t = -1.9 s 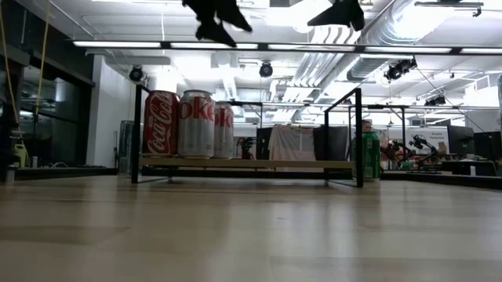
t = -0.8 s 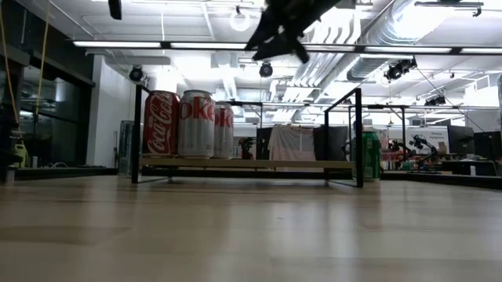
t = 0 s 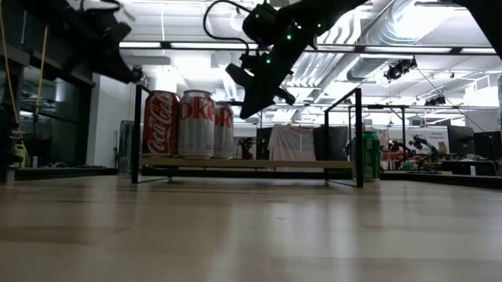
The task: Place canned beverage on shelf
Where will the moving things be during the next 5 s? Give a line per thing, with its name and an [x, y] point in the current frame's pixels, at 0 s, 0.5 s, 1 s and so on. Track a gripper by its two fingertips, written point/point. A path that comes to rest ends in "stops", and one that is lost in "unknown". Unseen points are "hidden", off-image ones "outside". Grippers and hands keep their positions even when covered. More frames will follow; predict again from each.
silver Diet Coke can: [219, 131] [214, 131] [208, 131] [204, 131] stops
robot's left gripper: [128, 76]/[128, 76] [127, 104]/[127, 104] [130, 111]/[130, 111] [130, 111]/[130, 111] [139, 100]/[139, 100] [161, 33]/[161, 33] outside outside outside outside outside
robot's right gripper: [242, 118]/[242, 118] [236, 116]/[236, 116] [224, 115]/[224, 115] [225, 115]/[225, 115] [247, 88]/[247, 88] [277, 56]/[277, 56] [328, 18]/[328, 18] outside outside stops

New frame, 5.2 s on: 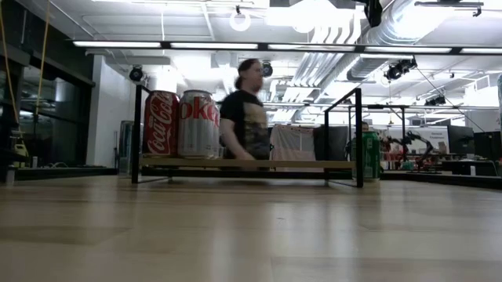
silver Diet Coke can: hidden hidden hidden hidden hidden hidden hidden [235, 13] [236, 12] [240, 12] [249, 18]
robot's right gripper: outside [310, 19]/[310, 19] [305, 30]/[305, 30] [305, 30]/[305, 30] [305, 30]/[305, 30] [305, 30]/[305, 30] outside outside outside outside/[237, 19] outside/[236, 15]

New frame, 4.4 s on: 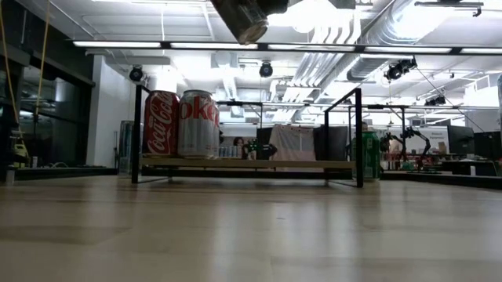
silver Diet Coke can: [238, 11] [247, 17] [257, 22] [263, 22] [263, 13] [263, 4] [257, 6] [247, 14] [238, 22] [235, 32] [236, 31]
robot's left gripper: outside outside outside outside [195, 17]/outside [230, 2]/outside outside outside [245, 16]/[252, 1] [229, 47]/[237, 39] [231, 45]/[238, 38]
robot's right gripper: outside/[241, 20] outside/[236, 15] [249, 16]/[253, 30] [263, 17]/[266, 34] [293, 31]/[296, 50] outside/[264, 3] outside outside outside outside/[264, 16] [235, 5]/[241, 34]

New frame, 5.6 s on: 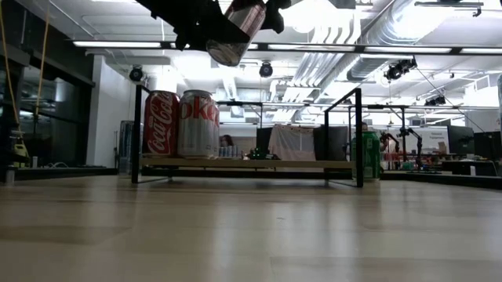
silver Diet Coke can: [236, 31] [251, 38] [304, 40] [260, 53] [250, 105] [255, 125] [255, 128] [252, 129] stops
robot's left gripper: [231, 45]/[238, 38] [230, 37]/[236, 21] [173, 5]/outside outside outside outside stops
robot's right gripper: [234, 10]/[239, 31] [248, 17]/[250, 36] [298, 25]/[297, 41] [254, 45]/[260, 52] [243, 103]/[250, 107] [250, 115]/[248, 117] [253, 116]/[245, 118] [249, 122]/[243, 123] [247, 123]/[241, 123] [252, 125]/[243, 122] [258, 88]/[250, 88]

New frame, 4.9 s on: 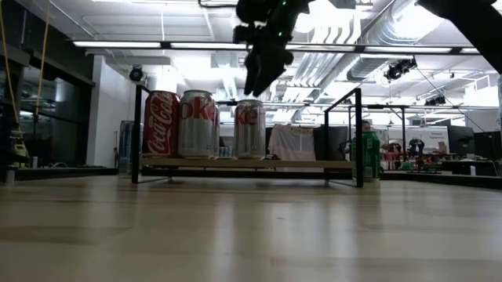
silver Diet Coke can: [250, 129] [250, 129] [250, 129] [250, 129] [250, 129] [239, 130] [227, 131] [218, 132] stops
robot's right gripper: [255, 97]/[247, 96] [288, 63]/[282, 74] [314, 69]/[312, 93] [282, 111]/[282, 112] [266, 130]/[266, 130] [246, 122]/[246, 122] [244, 121]/[244, 121] [232, 124]/[232, 124] [239, 124]/[239, 124] [237, 121]/[237, 121] [230, 127]/[230, 127]

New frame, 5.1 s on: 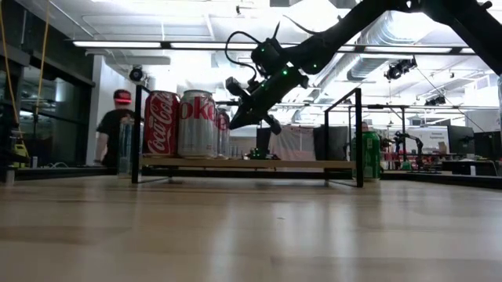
robot's left gripper: outside outside outside outside outside outside outside [156, 9]/outside [106, 81]/[132, 80] [114, 101]/[139, 104] [117, 114]/[142, 117]
robot's right gripper: [229, 127]/[229, 127] [226, 123]/[226, 123] [227, 122]/[227, 122] [274, 80]/[274, 80] [322, 5]/[322, 5] outside outside outside outside stops

